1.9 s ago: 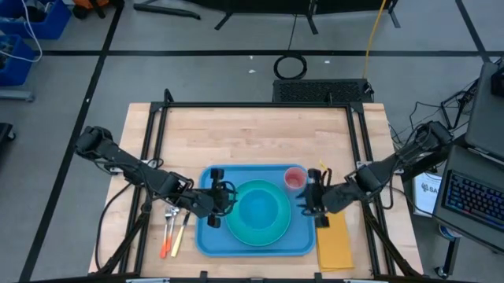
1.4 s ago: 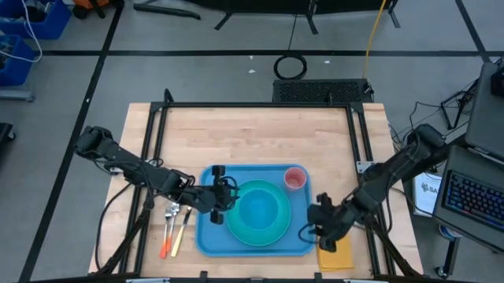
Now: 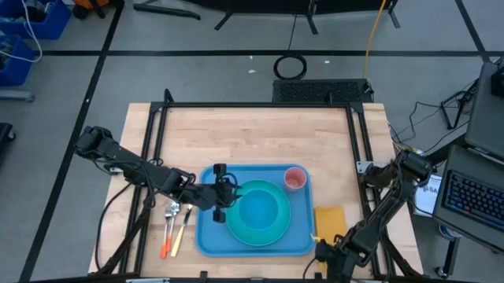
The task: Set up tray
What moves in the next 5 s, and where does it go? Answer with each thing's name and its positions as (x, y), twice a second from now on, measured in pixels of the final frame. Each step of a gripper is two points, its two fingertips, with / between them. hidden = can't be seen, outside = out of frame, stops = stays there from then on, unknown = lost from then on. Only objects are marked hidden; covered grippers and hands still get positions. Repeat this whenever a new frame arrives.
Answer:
yellow napkin: (333, 238) (333, 237) (332, 235) (332, 234) (332, 233) (332, 228) (331, 223) (331, 223) (330, 223) (331, 221) (332, 216)
robot's right gripper: (333, 276)/(334, 271) (335, 278)/(335, 272) (332, 271)/(332, 265) (331, 268)/(331, 263) (329, 264)/(329, 260) (326, 259)/(326, 259) (328, 251)/(328, 250) (328, 255)/(328, 247) (326, 255)/(326, 247) (329, 250)/(329, 243) (331, 242)/(331, 241)

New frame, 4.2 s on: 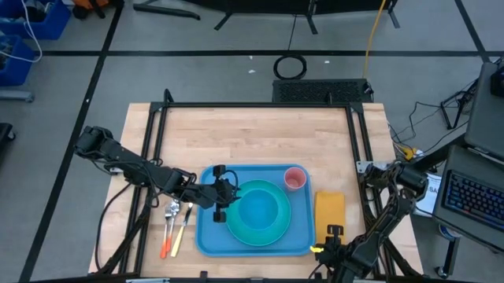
yellow napkin: (330, 223) (331, 219) (332, 215) (331, 205) (331, 195) (331, 182) (310, 164) (281, 152) (260, 149) (245, 152) (232, 160)
robot's left gripper: (242, 189)/(242, 196) (242, 192)/(242, 199) (243, 192)/(243, 199) (242, 194)/(242, 201) (241, 201)/(240, 208) (240, 202)/(240, 209) (240, 203)/(240, 210) (238, 208)/(238, 216) (235, 215)/(234, 222) (233, 212)/(232, 220) (227, 203)/(228, 211)
robot's right gripper: (327, 254)/(327, 246) (329, 244)/(330, 241) (330, 238)/(330, 238) (329, 223)/(329, 223) (332, 201)/(332, 201) (332, 183)/(332, 183) (320, 161)/(320, 161) (287, 150)/(287, 150) (265, 150)/(265, 150) (252, 156)/(252, 156) (241, 166)/(241, 166)

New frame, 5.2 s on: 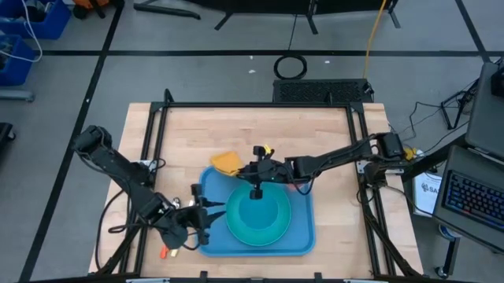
yellow napkin: (227, 164) (221, 170) (221, 170) (221, 170) (222, 170) (223, 171) (220, 172) (213, 179) (207, 189) (205, 198) (205, 206)
robot's left gripper: (225, 204)/(226, 211) (222, 194)/(224, 201) (223, 184)/(226, 196) (226, 171)/(231, 186) (230, 173)/(233, 186) (232, 178)/(232, 179) (227, 182)/(227, 182) (220, 190)/(220, 190) (214, 203)/(214, 203) (211, 216)/(210, 216) (209, 222)/(208, 224)
robot's right gripper: (239, 170)/(239, 170) (236, 178)/(236, 178) (236, 177)/(236, 177) (236, 177)/(236, 177) (235, 179)/(235, 179) stops

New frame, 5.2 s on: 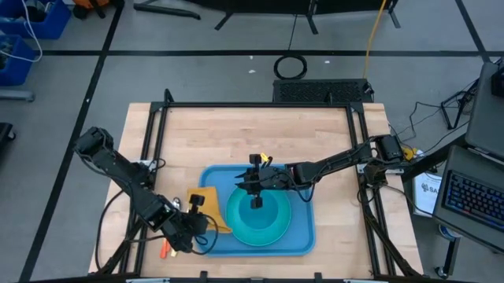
yellow napkin: (206, 209) (206, 212) (206, 215) (207, 218) (208, 219) (208, 219) (208, 219) (210, 219) (213, 215) (215, 211) (216, 210)
robot's left gripper: (210, 224)/(210, 226) (211, 223)/(211, 225) (212, 219)/(209, 231) (211, 226)/(207, 238) (211, 211)/(209, 224) (209, 202)/(209, 207) (206, 203)/(207, 203) (209, 201)/(209, 201) (215, 196)/(215, 196) (220, 194)/(220, 194) (221, 192)/(221, 192)
robot's right gripper: (235, 183)/(235, 178) (235, 183)/(235, 178) (235, 183)/(235, 178) (236, 183)/(236, 178) (236, 183)/(236, 178) (240, 179)/(241, 174) (246, 181)/(246, 175) (247, 182)/(247, 177) stops

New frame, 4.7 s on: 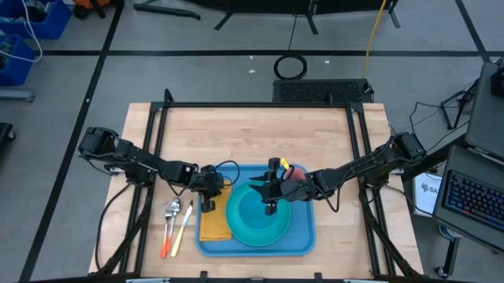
robot's left gripper: (221, 193)/(221, 193) (221, 192)/(221, 192) (222, 191)/(223, 193) (213, 191)/(214, 192) (202, 202)/(204, 204) (183, 214)/(185, 215) (164, 219)/(166, 220) (163, 223)/(165, 224) stops
robot's right gripper: (249, 184)/(249, 179) (249, 184)/(249, 179) (248, 184)/(248, 178) (247, 178)/(247, 173) (255, 165)/(256, 160) stops

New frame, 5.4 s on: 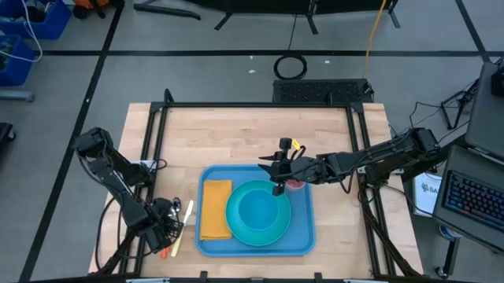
fork with orange handle: (165, 233) (165, 233) (164, 233) (164, 233) (165, 232) (166, 229) (167, 228) (168, 227) (176, 221) (190, 213) (200, 205)
robot's left gripper: (160, 225)/(167, 227) (161, 224)/(168, 227) (160, 224)/(167, 227) (160, 224)/(167, 227) (162, 224)/(166, 226) (164, 224)/(165, 225) (165, 222)/(166, 222) (169, 221)/(169, 221) (181, 213)/(181, 213) (192, 202)/(192, 203) (204, 193)/(204, 193)

